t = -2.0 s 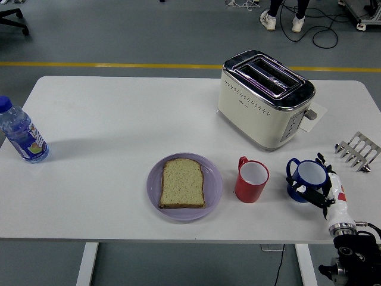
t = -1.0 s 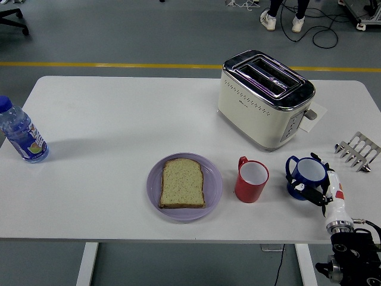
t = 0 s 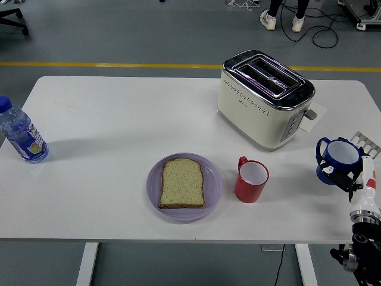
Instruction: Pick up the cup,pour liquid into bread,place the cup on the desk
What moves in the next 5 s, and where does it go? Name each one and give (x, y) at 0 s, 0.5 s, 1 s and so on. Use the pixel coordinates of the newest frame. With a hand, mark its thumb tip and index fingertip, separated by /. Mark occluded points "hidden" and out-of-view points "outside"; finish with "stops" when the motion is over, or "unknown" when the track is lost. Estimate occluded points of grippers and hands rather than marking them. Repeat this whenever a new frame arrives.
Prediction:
blue mug: (338, 161) (350, 130) (324, 105) (287, 96) (252, 100) (228, 112) (221, 115) (222, 116) (223, 115) (235, 107) (298, 66)
five-fingered robot hand: (318, 157)/(340, 139) (328, 126)/(352, 106) (300, 107)/(320, 79) (267, 109)/(279, 74) (239, 118)/(240, 83) (222, 131)/(211, 98) (220, 134)/(201, 109) (223, 136)/(201, 117) (223, 135)/(202, 114) (227, 126)/(218, 91) (278, 79)/(290, 39)

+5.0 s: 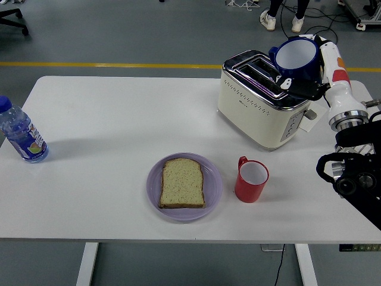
blue mug: (298, 66) (347, 67) (364, 100) (360, 139) (344, 159) (329, 170) (323, 176) (318, 178) (314, 181) stops
five-fingered robot hand: (278, 79)/(290, 39) (320, 69)/(345, 36) (345, 97)/(373, 72) (341, 135)/(368, 115) (323, 153)/(349, 135) (310, 165)/(335, 147) (305, 170)/(329, 152) (301, 171)/(323, 155) (299, 170)/(320, 157) (303, 164)/(324, 152) (319, 141)/(337, 133)

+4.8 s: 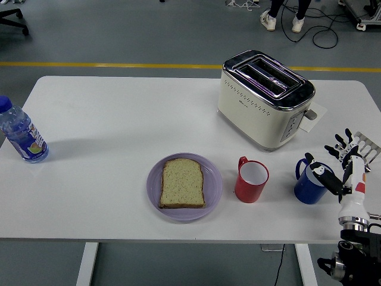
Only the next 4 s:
five-fingered robot hand: (308, 155)/(326, 147) (336, 120)/(353, 112) (355, 126)/(359, 113) (374, 129)/(371, 117) (374, 135)/(364, 121) (369, 141)/(355, 121) (370, 143)/(354, 118) (370, 141)/(354, 115) (373, 139)/(357, 112)

